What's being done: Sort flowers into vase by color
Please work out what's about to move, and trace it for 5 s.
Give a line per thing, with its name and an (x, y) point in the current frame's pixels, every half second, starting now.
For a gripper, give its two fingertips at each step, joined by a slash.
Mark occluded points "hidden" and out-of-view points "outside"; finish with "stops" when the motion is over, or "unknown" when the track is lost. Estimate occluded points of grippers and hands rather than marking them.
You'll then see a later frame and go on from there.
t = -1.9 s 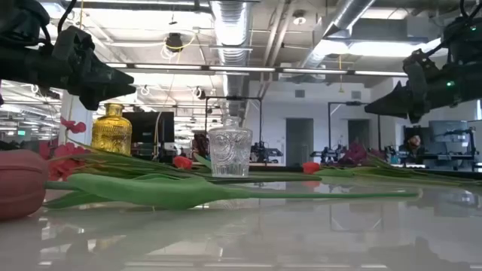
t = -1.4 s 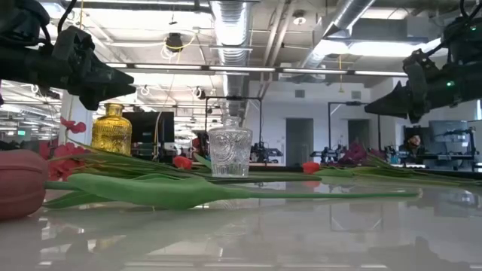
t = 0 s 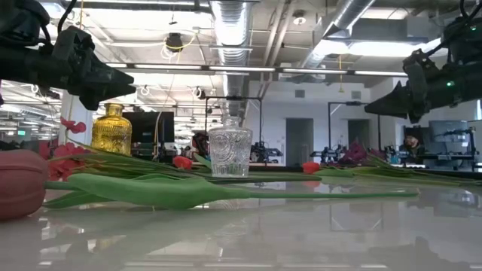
robot's left gripper: (135, 91)/(133, 83) (135, 91)/(133, 83) (136, 83)/(135, 75) (135, 86)/(136, 76) (132, 87)/(128, 76) (132, 94)/(128, 83) (126, 68)/(122, 61) (133, 58)/(132, 56) (130, 66)/(130, 66) (128, 80)/(128, 80) (129, 84)/(129, 84)
robot's right gripper: (365, 112)/(365, 113) (365, 112)/(365, 113) (365, 112)/(365, 113) (364, 108)/(364, 110) (356, 73)/(356, 75) (312, 33)/(312, 36) (257, 23)/(256, 27) (231, 7)/(229, 18) (225, 10)/(219, 22) (216, 66)/(209, 73) (180, 96)/(183, 104)

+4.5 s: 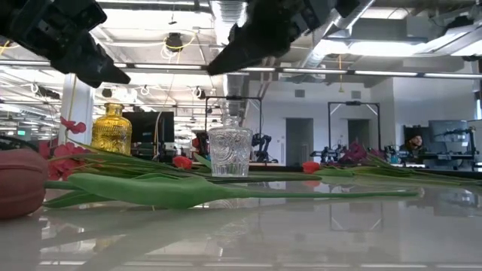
purple flower bunch: (373, 161) (373, 161) (373, 161) (373, 161) (373, 161) (373, 161) (373, 161) (363, 133) hidden hidden (149, 22)
robot's left gripper: (128, 80)/(128, 80) (129, 84)/(129, 84) (100, 91)/(98, 90) (87, 88)/(85, 87) (86, 104)/(84, 103) (92, 97)/(90, 96) (92, 100)/(91, 100) (93, 100)/(91, 99) (110, 76)/(109, 75) (113, 28)/(112, 28) (108, 82)/(108, 82)
robot's right gripper: (216, 66)/(209, 73) (180, 96)/(183, 104) (211, 143)/(221, 143) (334, 132)/(336, 123) (402, 146)/(412, 142) (406, 163)/(415, 159) (403, 182)/(411, 180) (389, 153)/(391, 153) (302, 7)/(303, 9) outside (143, 21)/(145, 23)

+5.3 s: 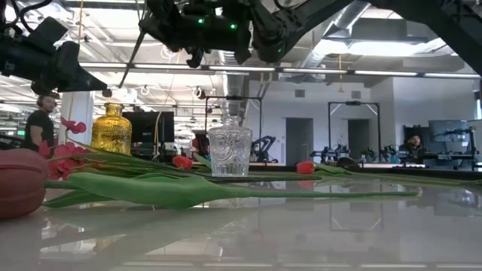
purple flower bunch: (145, 23) (142, 29) (131, 39) (114, 57) (116, 62) stops
robot's left gripper: (107, 84)/(107, 84) (107, 83)/(107, 83) (107, 84)/(107, 84) (108, 84)/(108, 84) (109, 81)/(109, 81) (110, 80)/(110, 80) (110, 87)/(110, 87) (110, 75)/(110, 75) (62, 52)/(62, 52) outside (170, 49)/(170, 49)
robot's right gripper: (143, 25)/(144, 27) (139, 46)/(140, 48) (128, 51)/(132, 55) (125, 67)/(137, 80) (193, 63)/(199, 75) (229, 68)/(234, 80) (213, 103)/(219, 113) (242, 60)/(245, 72) (269, 34)/(268, 48) (280, 34)/(278, 49) (284, 23)/(279, 42)

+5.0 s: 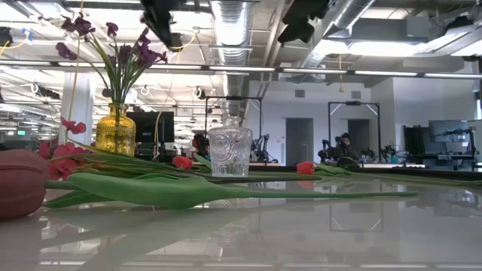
purple flower bunch: hidden hidden hidden hidden hidden (142, 143) (162, 87) (183, 23) (149, 4) (127, 11) (119, 19)
robot's left gripper: (170, 49)/(170, 49) (162, 116)/(162, 116) (168, 131)/(168, 130) (160, 160)/(154, 161) (156, 170)/(150, 171) (163, 147)/(163, 147) (202, 69)/(202, 69) outside outside outside outside
robot's right gripper: (284, 23)/(279, 42) (300, 49)/(290, 68) (315, 59)/(301, 79) (328, 55)/(310, 79) (326, 56)/(309, 79) (324, 58)/(308, 81) (302, 81)/(293, 91) (283, 68)/(268, 67) (263, 32)/(253, 7) outside outside

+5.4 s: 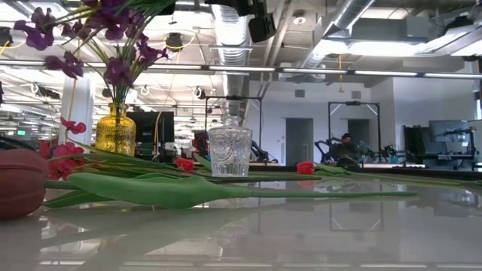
purple flower bunch: (118, 66) (118, 66) (118, 66) (118, 66) (118, 66) (117, 66) (116, 65) (114, 65) (114, 65) (110, 66) (107, 67)
purple flower bunch: (113, 24) (97, 9) hidden (134, 11) (129, 12) (120, 14) (120, 17) (120, 18) (117, 20) (109, 25) (100, 29)
robot's right gripper: (208, 3)/outside (200, 13)/(199, 9) outside (148, 3)/(149, 4) (115, 19)/(116, 20) (109, 21)/(111, 22) (116, 38)/(118, 39) (114, 40)/(115, 41) (111, 47)/(113, 47) (109, 44)/(111, 45) (96, 66)/(98, 66)

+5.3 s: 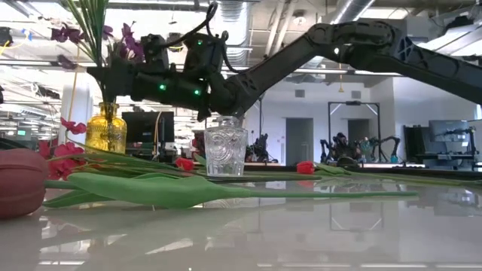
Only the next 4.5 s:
purple flower bunch: (105, 68) (102, 68) (109, 69) (117, 72) stops
purple flower bunch: (96, 32) (93, 34) (109, 38) (130, 41) (131, 43) (131, 43) (131, 43) (127, 41) (118, 36) (112, 35)
yellow glass vase: (106, 132) (105, 132) (110, 133) (117, 135) stops
robot's right gripper: (94, 67)/(96, 68) (91, 77)/(93, 78) (91, 86)/(95, 87) (129, 97)/(136, 100) (172, 95)/(173, 98) (248, 91)/(248, 97) (200, 55)/(199, 61) (123, 14)/(124, 14) (141, 2)/(141, 2) (150, 23)/(150, 23)

